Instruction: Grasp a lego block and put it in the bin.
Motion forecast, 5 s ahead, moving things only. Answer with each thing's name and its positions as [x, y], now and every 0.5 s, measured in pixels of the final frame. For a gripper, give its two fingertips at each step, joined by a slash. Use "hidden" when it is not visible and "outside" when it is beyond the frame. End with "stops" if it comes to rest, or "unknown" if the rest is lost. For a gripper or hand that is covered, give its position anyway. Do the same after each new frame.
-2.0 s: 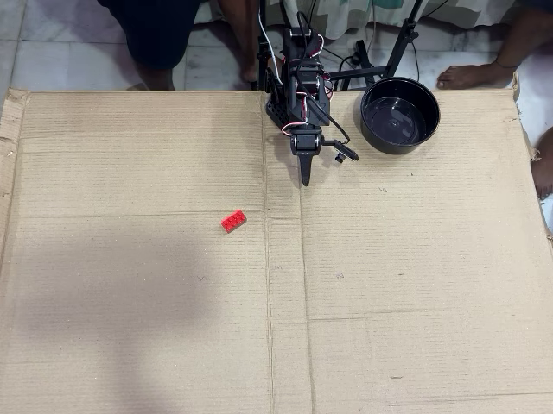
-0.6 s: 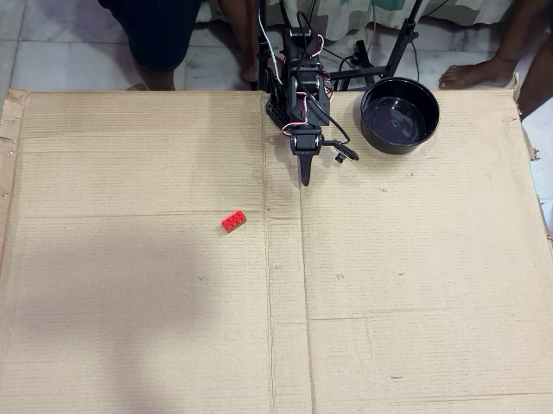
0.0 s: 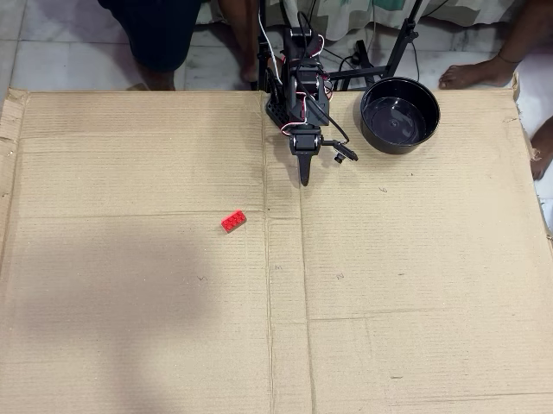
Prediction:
red lego block: [233, 221] [233, 221] [233, 221] [233, 221] [233, 221] [233, 222] [230, 220] [228, 219] [236, 222] [268, 219] [341, 187]
gripper: [306, 186]/[306, 186] [306, 182]/[306, 182] [301, 184]/[292, 189] [280, 192]/[248, 190] [252, 213]/[224, 200] [241, 218]/[219, 200] [238, 228]/[216, 210] [238, 229]/[222, 215] [240, 230]/[233, 224] [270, 227]/[262, 223] [359, 194]/[348, 195]

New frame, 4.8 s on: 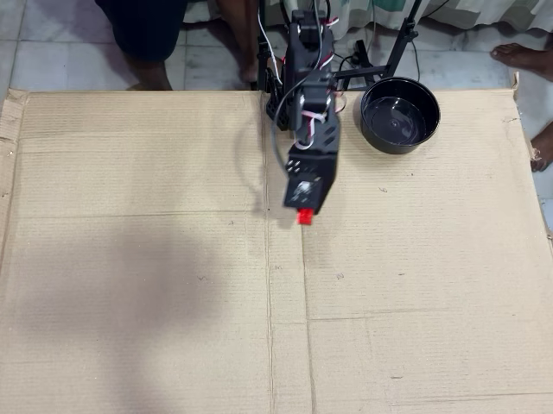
red lego block: [305, 213] [396, 148] [395, 85] [400, 81] [390, 121] [398, 122] stops
gripper: [318, 214]/[308, 213] [404, 149]/[394, 154] [399, 83]/[393, 90] [402, 79]/[399, 87] [411, 77]/[406, 101] [400, 111]/[381, 140] [353, 165]/[319, 176] [333, 195]/[296, 199] [322, 199]/[307, 201] [320, 197]/[320, 197] [317, 194]/[317, 194]

